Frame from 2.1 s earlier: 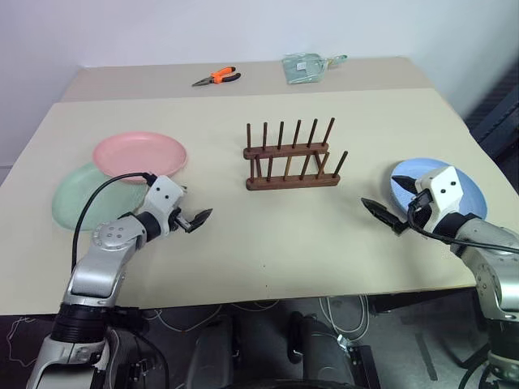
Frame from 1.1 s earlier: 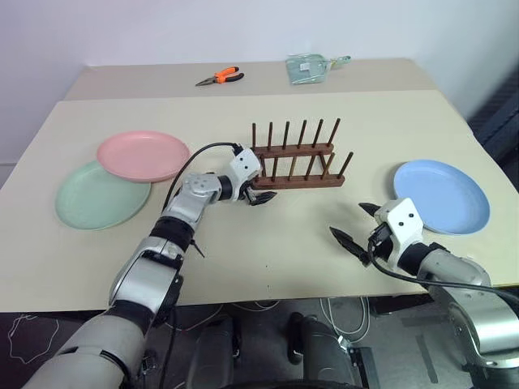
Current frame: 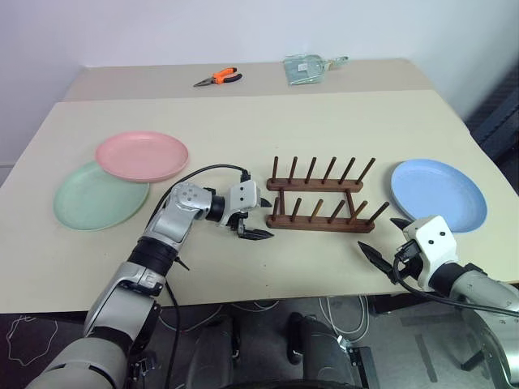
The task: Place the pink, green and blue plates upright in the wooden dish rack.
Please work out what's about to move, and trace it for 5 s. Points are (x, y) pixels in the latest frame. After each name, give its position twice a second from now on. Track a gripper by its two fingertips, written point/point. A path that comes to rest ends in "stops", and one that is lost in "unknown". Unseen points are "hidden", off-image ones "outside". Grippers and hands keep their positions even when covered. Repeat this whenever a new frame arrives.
wooden dish rack: (320, 200) (320, 198) (315, 185) (308, 173) stops
pink plate: (142, 156) (142, 156) (140, 157) (134, 160) (134, 160) (135, 159) (142, 149) (210, 118) (295, 91) (316, 100) (384, 90)
blue plate: (440, 196) (439, 196) (433, 195) (424, 192) (424, 192) (427, 193) (431, 194) stops
left gripper: (274, 235)/(272, 205) (259, 243)/(258, 236) (286, 227)/(282, 220) (271, 202)/(261, 194) (202, 165)/(174, 153) (109, 159)/(91, 160) (116, 162)/(109, 167) (174, 121)/(170, 125) (253, 76)/(249, 79) (254, 91)/(245, 89) (260, 185)/(242, 165)
right gripper: (358, 241)/(390, 219) (364, 236)/(368, 232) (352, 216)/(356, 213) (346, 207)/(355, 200) (326, 221)/(353, 196) (319, 223)/(344, 196) (322, 220)/(347, 193) (314, 176)/(323, 180) (298, 127)/(286, 165) (314, 136)/(316, 143) (369, 118)/(378, 118)

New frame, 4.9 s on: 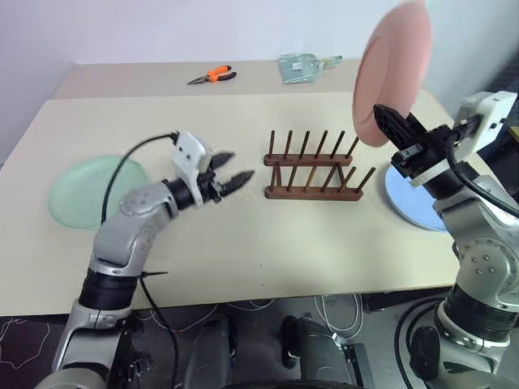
pink plate: (392, 74) (378, 107) (370, 129) (366, 142) (369, 143) (370, 143) (370, 143) (369, 143) (367, 143) stops
green plate: (97, 192) (96, 192) (95, 193) (95, 190) (98, 173) (163, 137) (249, 101) (295, 99) (307, 116) (319, 133) (324, 140)
left gripper: (254, 171)/(235, 153) (212, 182)/(189, 169) (151, 179)/(123, 174) (90, 185)/(63, 187) (72, 195)/(64, 199) (124, 152)/(119, 155) (197, 98)/(193, 101) (234, 89)/(227, 88) (238, 133)/(228, 126) (242, 176)/(229, 164) (248, 196)/(234, 181)
right gripper: (374, 105)/(383, 106) (374, 121)/(395, 109) (381, 125)/(417, 98) (342, 169)/(374, 119) (299, 191)/(323, 147) (287, 180)/(304, 152) (281, 154)/(290, 150) (287, 139)/(294, 144) (298, 131)/(312, 133) (309, 124)/(330, 122) (345, 128)/(376, 116)

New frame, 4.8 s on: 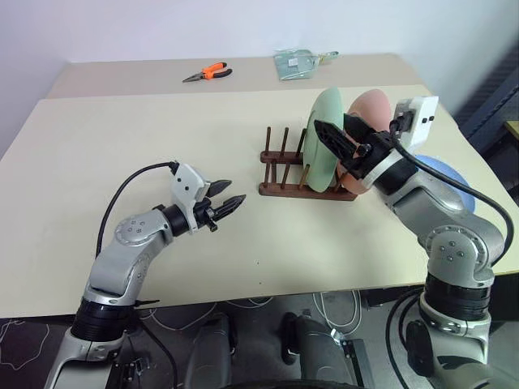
blue plate: (428, 190) (428, 190) (424, 188) (445, 176) (392, 47) (319, 66) (278, 123) (277, 136) stops
left gripper: (246, 195)/(232, 181) (250, 196)/(237, 182) (260, 202)/(248, 185) (261, 204)/(249, 188) (238, 189)/(224, 174) (229, 181)/(214, 168) (227, 181)/(213, 168) (229, 183)/(215, 170) (237, 188)/(223, 174) (254, 204)/(243, 187) (266, 214)/(256, 196)
right gripper: (315, 121)/(341, 113) (389, 139)/(429, 120) (396, 208)/(426, 189) (419, 200)/(428, 194) (396, 42)/(404, 38) (321, 55)/(330, 54) (272, 106)/(280, 106) (278, 103)/(306, 90) (349, 150)/(363, 140) (354, 168)/(360, 163) (337, 169)/(341, 165)

